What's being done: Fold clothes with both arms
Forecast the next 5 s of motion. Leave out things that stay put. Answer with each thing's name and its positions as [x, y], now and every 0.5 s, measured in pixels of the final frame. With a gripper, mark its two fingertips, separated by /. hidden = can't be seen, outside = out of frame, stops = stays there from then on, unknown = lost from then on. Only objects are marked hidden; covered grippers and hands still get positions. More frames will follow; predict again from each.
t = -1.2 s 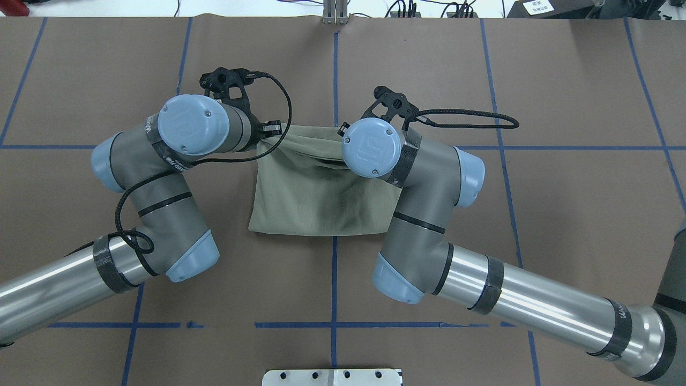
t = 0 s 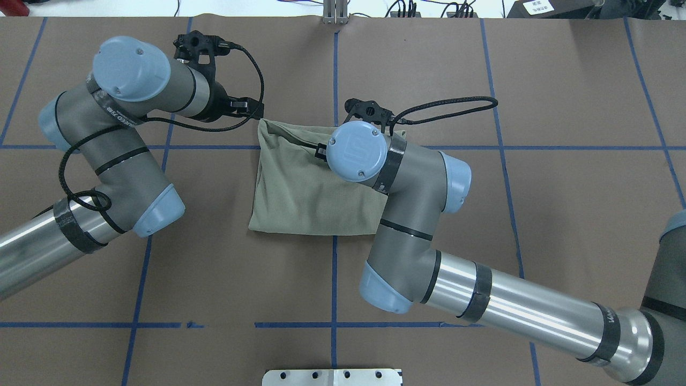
olive green shirt: [328, 179] [328, 179] [328, 179] [328, 179] [328, 179] [328, 179] [331, 178] [337, 174] [343, 171] stops
robot's left gripper: [220, 112]/[259, 116] [219, 112]/[258, 115] [219, 112]/[258, 116] [219, 112]/[258, 115] [220, 112]/[258, 115] [220, 112]/[259, 115] [221, 113]/[259, 116] [223, 114]/[262, 116] [218, 118]/[258, 121] [153, 107]/[196, 120] [1, 86]/[43, 112]
robot's right gripper: [333, 159]/[371, 172] [339, 175]/[377, 181] [357, 146]/[394, 151] [397, 95]/[433, 97] [364, 96]/[401, 102] [358, 126]/[396, 129] [374, 149]/[410, 146] [406, 133]/[442, 123] [425, 98]/[464, 90] [504, 87]/[544, 75] [657, 103]/outside

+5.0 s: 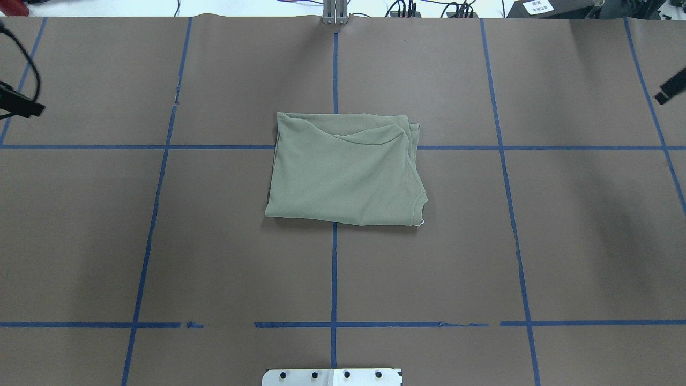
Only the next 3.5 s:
robot's left gripper: [2, 86]/[45, 112] outside outside outside outside outside outside outside
robot's right gripper: [656, 102]/outside outside outside outside stops

